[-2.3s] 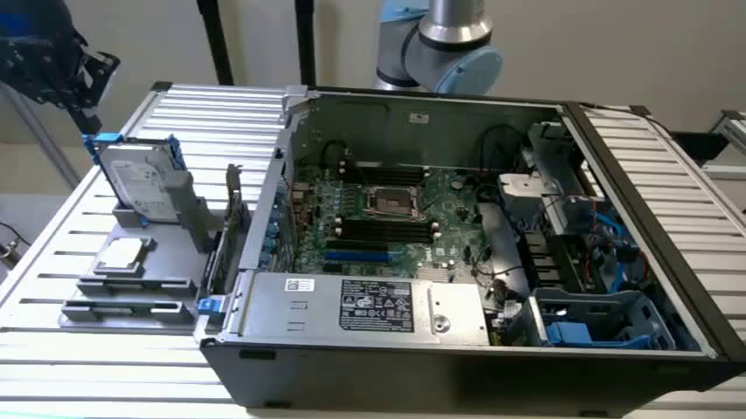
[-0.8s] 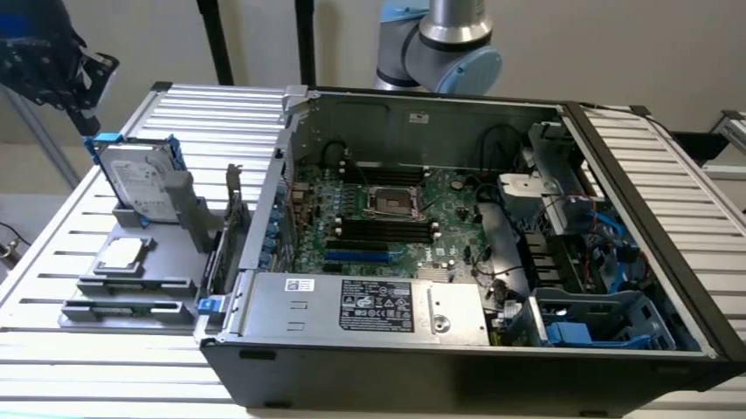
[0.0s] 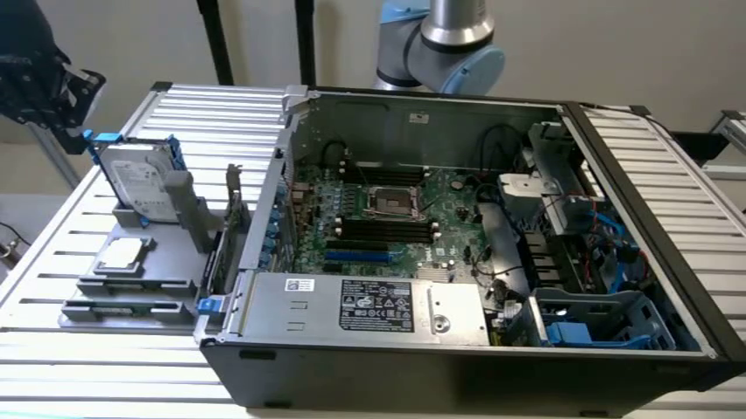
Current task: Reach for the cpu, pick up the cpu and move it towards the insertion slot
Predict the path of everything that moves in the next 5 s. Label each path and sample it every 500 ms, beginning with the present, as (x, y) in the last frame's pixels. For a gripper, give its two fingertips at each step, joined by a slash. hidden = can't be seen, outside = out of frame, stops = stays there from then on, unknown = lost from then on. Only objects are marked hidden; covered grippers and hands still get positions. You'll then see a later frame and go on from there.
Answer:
gripper: (79, 150)/(78, 150) (72, 162)/(72, 162) (73, 164)/(72, 164) (80, 165)/(65, 165) (90, 166)/(56, 165) (99, 169)/(50, 168) (105, 174)/(51, 173) (108, 180)/(55, 179) (111, 186)/(59, 184) (114, 192)/(63, 190) (117, 198)/(66, 197)

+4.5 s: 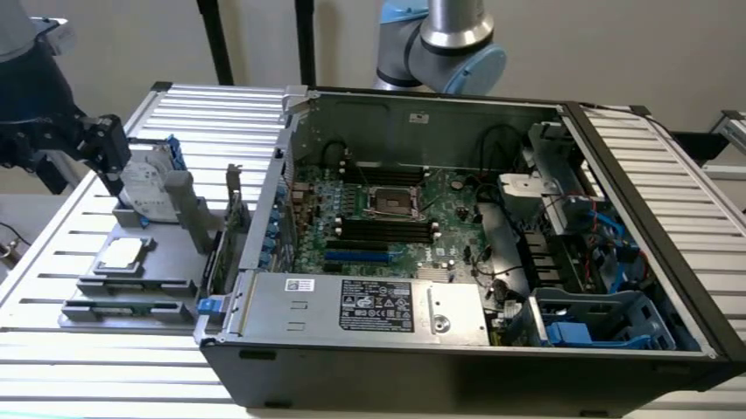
gripper: (114, 192)/(63, 190) (117, 198)/(66, 197) (119, 204)/(69, 203) (121, 211)/(71, 210) (122, 218)/(73, 217) (122, 223)/(74, 222) (125, 228)/(77, 227) (127, 233)/(80, 232) (130, 237)/(83, 236) (131, 241)/(85, 240) (133, 244)/(88, 243)

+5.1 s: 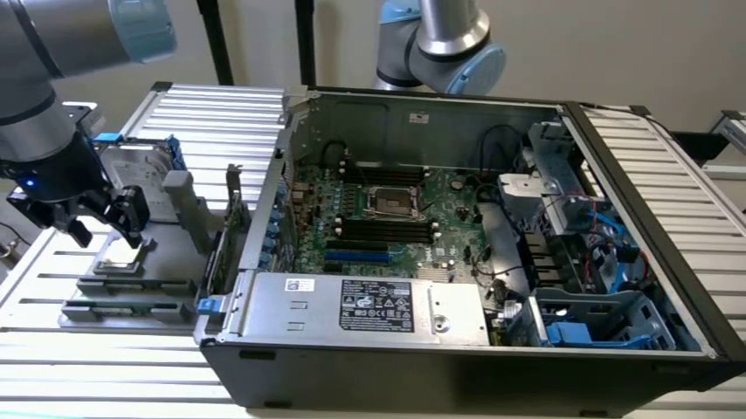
gripper: (134, 245)/(89, 244) (136, 249)/(92, 248) (138, 251)/(94, 250) (140, 251)/(96, 250) (142, 250)/(99, 249) (142, 251)/(99, 250) (142, 253)/(99, 252) (143, 252)/(100, 251) stops

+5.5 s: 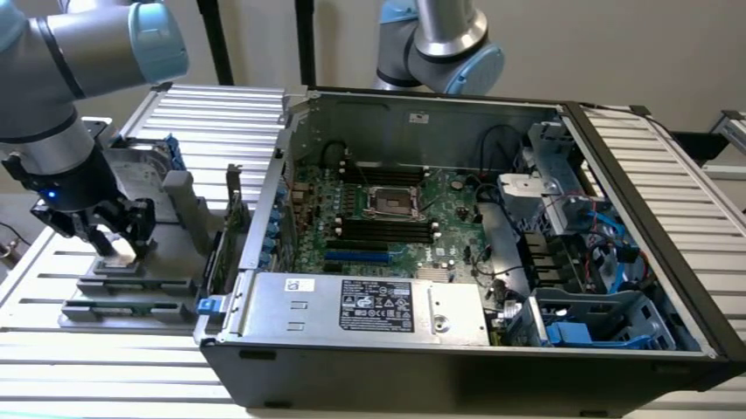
silver square CPU: (122, 253) (118, 247) (114, 241) (110, 231) (106, 221) (107, 210) (111, 197) (117, 184) (132, 175) (149, 167) (167, 161)
gripper: (140, 253)/(108, 252) (138, 251)/(106, 250) (133, 244)/(101, 243) (129, 233)/(95, 233) (126, 223)/(91, 222) (128, 211)/(92, 210) (132, 199)/(94, 198) (138, 186)/(100, 185) (152, 176)/(113, 174) (170, 169)/(131, 167) (188, 162)/(148, 160)

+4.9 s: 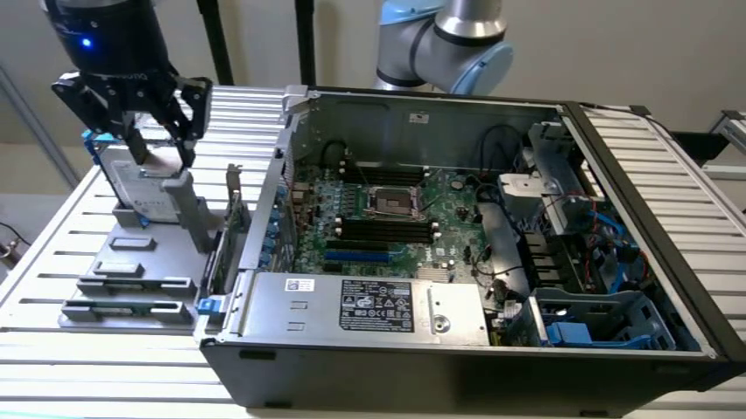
silver square CPU: (163, 162) (182, 157) (202, 153) (223, 152) (243, 151) (264, 150) (285, 149) (306, 147) (321, 143) (335, 137) (348, 133)
gripper: (185, 163)/(145, 162) (204, 157)/(163, 155) (223, 153)/(182, 152) (243, 151)/(202, 150) (264, 150)/(222, 149) (284, 150)/(243, 149) (305, 150)/(264, 149) (326, 150)/(285, 148) (341, 145)/(301, 143) (352, 138)/(314, 136) (365, 133)/(328, 132)

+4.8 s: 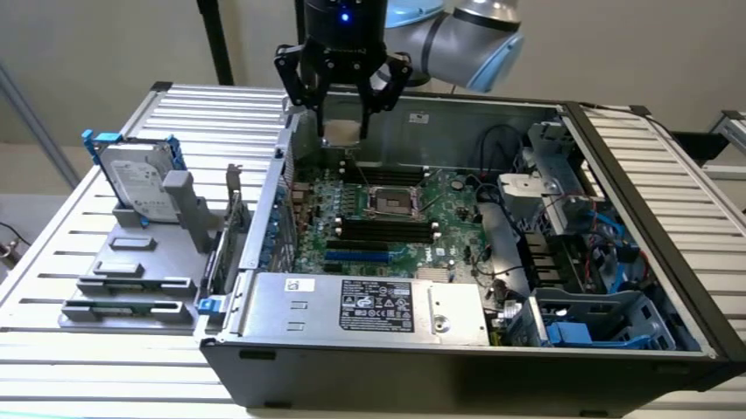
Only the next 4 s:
silver square CPU: (342, 134) (357, 131) (374, 128) (392, 126) (400, 125) stops
gripper: (359, 135)/(322, 133) (374, 131)/(337, 130) (390, 129)/(354, 127) (407, 128)/(371, 126) (418, 127)/(382, 125) stops

